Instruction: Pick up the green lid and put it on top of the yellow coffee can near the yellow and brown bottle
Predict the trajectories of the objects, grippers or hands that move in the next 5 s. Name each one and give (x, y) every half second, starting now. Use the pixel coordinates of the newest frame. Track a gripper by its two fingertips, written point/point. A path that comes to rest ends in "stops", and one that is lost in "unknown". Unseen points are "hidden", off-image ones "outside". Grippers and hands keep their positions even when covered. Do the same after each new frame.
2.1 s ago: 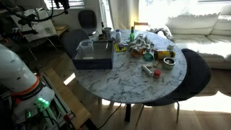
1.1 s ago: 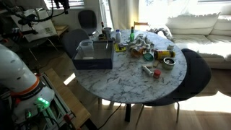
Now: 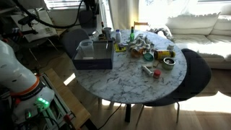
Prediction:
gripper: (95, 19)/(88, 12) (118, 36)/(112, 31) (135, 47)/(127, 45) (141, 50)/(133, 50) (148, 48)/(140, 50) (148, 50)/(141, 55) (150, 50)/(144, 56) (147, 52)/(139, 58) (148, 51)/(141, 58) (149, 53)/(142, 59) (149, 54)/(145, 58)

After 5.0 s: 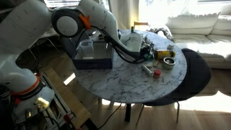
green lid: (148, 57) (149, 57) (152, 54) (156, 57) (161, 55) (164, 54) (167, 58) (170, 59) stops
gripper: (149, 54)/(145, 58) (149, 55)/(148, 56) (151, 50)/(151, 51) (155, 55)/(155, 55) (160, 53)/(160, 54) (163, 52)/(162, 52) (166, 56)/(166, 56) (170, 57)/(169, 57) (169, 57)/(169, 57) (169, 58)/(169, 58) (172, 56)/(168, 59)

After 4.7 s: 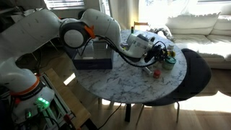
gripper: (169, 58)/(169, 58) (173, 54)/(168, 59) (173, 51)/(165, 58) (173, 50)/(165, 58) (173, 50)/(165, 57) (172, 50)/(164, 57) (173, 49)/(164, 56) (179, 48)/(167, 51) (179, 48)/(167, 51) (178, 47)/(167, 47) (177, 53)/(169, 51)

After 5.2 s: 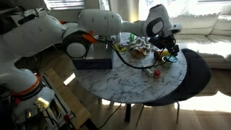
gripper: (176, 56)/(170, 52) (172, 56)/(172, 55) (171, 57)/(171, 57) (169, 58)/(169, 58) (168, 59)/(168, 59) (165, 61)/(165, 61) (166, 60)/(166, 60) (167, 58)/(167, 58) (167, 57)/(167, 57) (169, 57)/(169, 57) (170, 58)/(170, 58)

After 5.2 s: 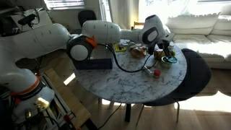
green lid: (171, 60) (172, 59) (172, 58) (171, 58) (171, 58) (171, 58) (171, 59) (171, 60) (171, 60) (172, 59) (167, 57)
gripper: (170, 58)/(170, 58) (169, 59)/(169, 59) (168, 59)/(168, 59) (167, 59)/(167, 58) (166, 60)/(166, 60) (166, 58)/(166, 58) (169, 54)/(169, 54) (173, 54)/(173, 54) (171, 56)/(171, 56) (169, 58)/(169, 58) (166, 61)/(166, 61)

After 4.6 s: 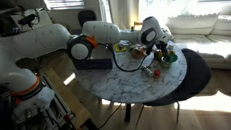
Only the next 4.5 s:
green lid: (172, 58) (166, 56) (165, 55) (164, 54) (164, 51) (165, 52) (166, 55) (165, 58) (162, 59) (162, 59)
gripper: (168, 59)/(168, 59) (165, 61)/(165, 61) (165, 61)/(165, 61) (166, 58)/(166, 58) (166, 56)/(166, 56) (166, 55)/(166, 55) (164, 56)/(164, 56) (162, 55)/(162, 55) (161, 52)/(161, 52) (165, 50)/(161, 49)

